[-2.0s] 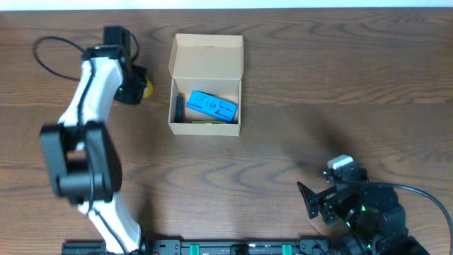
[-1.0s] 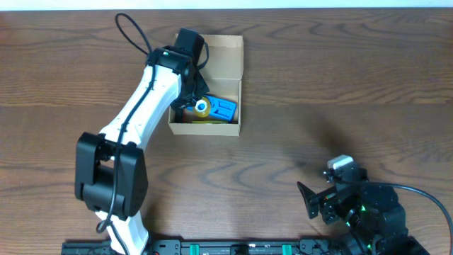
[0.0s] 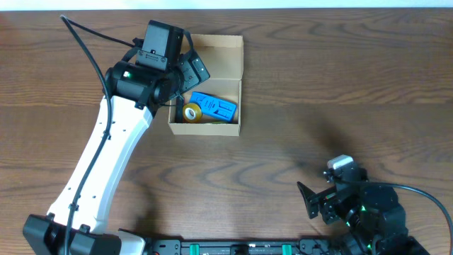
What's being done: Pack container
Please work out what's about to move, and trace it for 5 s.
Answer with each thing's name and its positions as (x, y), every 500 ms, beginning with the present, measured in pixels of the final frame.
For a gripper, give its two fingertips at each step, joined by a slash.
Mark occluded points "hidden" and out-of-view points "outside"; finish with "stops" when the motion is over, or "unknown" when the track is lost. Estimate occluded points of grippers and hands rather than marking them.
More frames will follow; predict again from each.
cardboard box with hinged lid: (206, 85) (206, 85) (206, 85) (206, 85) (206, 85) (206, 85) (207, 85) (207, 83) (206, 87) (205, 97) (204, 104)
robot's left gripper: (169, 86)/(201, 68) (167, 94)/(199, 76) (155, 97)/(187, 79) (103, 68)/(122, 47) (121, 62)/(122, 61) (152, 65)/(152, 65) (177, 61)/(177, 61) (183, 57)/(183, 57) (182, 61)/(182, 60) (168, 74)/(168, 74) (153, 92)/(153, 92)
robot's right gripper: (299, 184)/(334, 167) (305, 182)/(341, 166) (299, 142)/(338, 127) (277, 63)/(313, 51) (282, 59)/(282, 59) (261, 72)/(261, 72) (251, 65)/(251, 65) (242, 55)/(242, 55) (238, 48)/(238, 48) (225, 62)/(225, 62) (200, 97)/(200, 97)

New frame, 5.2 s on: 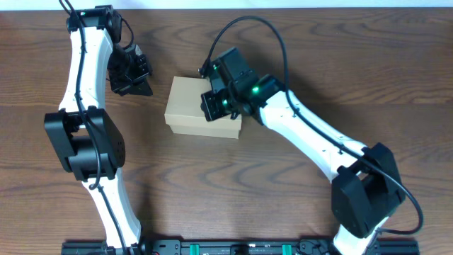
robot's left gripper: (151, 94)/(151, 94) (150, 97)/(150, 97) (146, 92)/(147, 92) (132, 76)/(162, 60) (116, 60)/(153, 50) (117, 112)/(155, 105) (132, 176)/(167, 176) (117, 175)/(157, 179) (122, 167)/(159, 176) (117, 171)/(153, 173) (111, 174)/(147, 171)
robot's right gripper: (203, 109)/(203, 109) (211, 115)/(211, 115) (212, 112)/(213, 112) (205, 106)/(238, 87) (266, 122)/(300, 99) (296, 160)/(333, 135) (298, 178)/(333, 154) (298, 181)/(333, 158) stops

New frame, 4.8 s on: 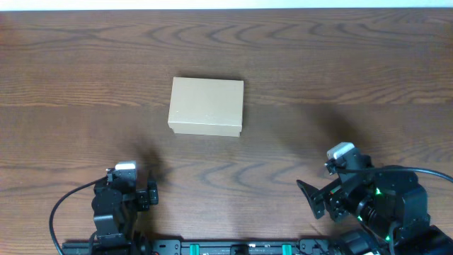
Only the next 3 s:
robot's right gripper: (298, 182)/(333, 158) (298, 182)/(333, 158) (299, 184)/(334, 161) (317, 179)/(357, 168) (312, 173)/(348, 169) stops

